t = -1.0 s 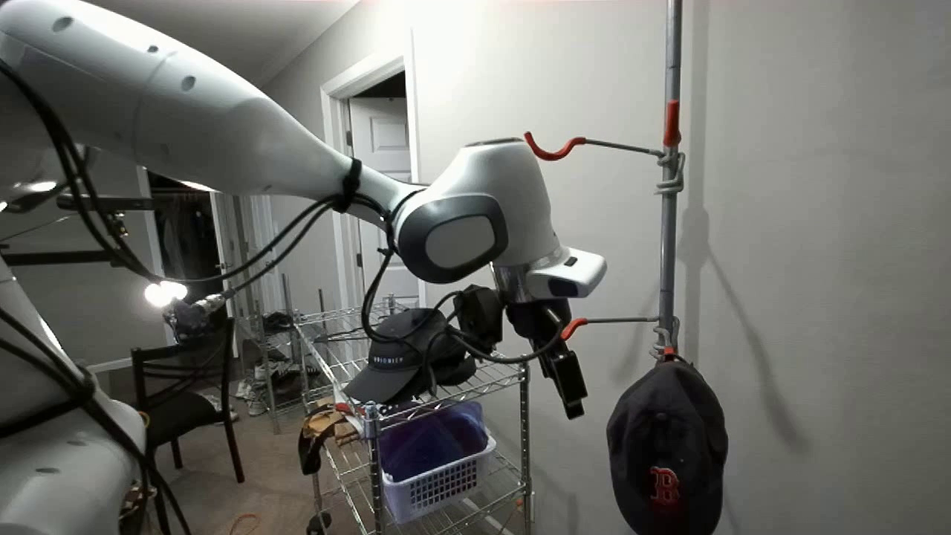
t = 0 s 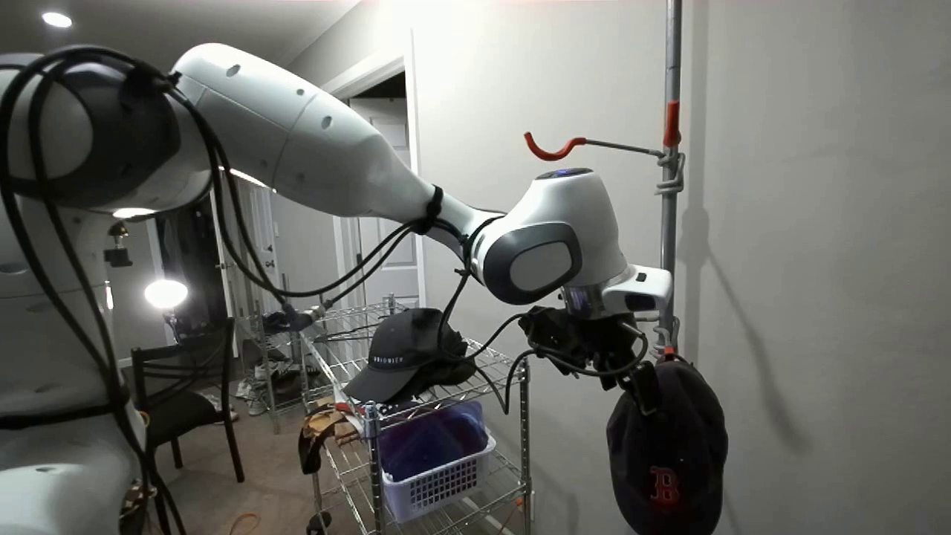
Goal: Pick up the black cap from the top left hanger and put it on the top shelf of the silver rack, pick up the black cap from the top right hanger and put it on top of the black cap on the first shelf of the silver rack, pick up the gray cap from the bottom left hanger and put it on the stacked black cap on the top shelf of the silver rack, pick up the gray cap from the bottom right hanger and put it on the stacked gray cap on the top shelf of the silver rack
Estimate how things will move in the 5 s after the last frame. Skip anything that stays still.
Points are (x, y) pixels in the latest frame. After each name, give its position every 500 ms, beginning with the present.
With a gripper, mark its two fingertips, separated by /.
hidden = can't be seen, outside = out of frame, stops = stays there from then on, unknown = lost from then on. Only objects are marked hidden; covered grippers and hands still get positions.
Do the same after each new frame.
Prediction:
dark cap with red B logo: (667, 450) (667, 450) (666, 449) (665, 440) (660, 416) (574, 357) (471, 314) (402, 307) (385, 315) (389, 317) (394, 327)
gripper: (646, 423)/(612, 390) (658, 414)/(629, 389) (652, 407)/(641, 398) (655, 393)/(655, 392) (644, 357)/(643, 357) (564, 292)/(563, 292) (458, 256)/(458, 256) (392, 250)/(391, 250) (380, 265)/(379, 265) (379, 273)/(379, 273) (391, 274)/(391, 274)

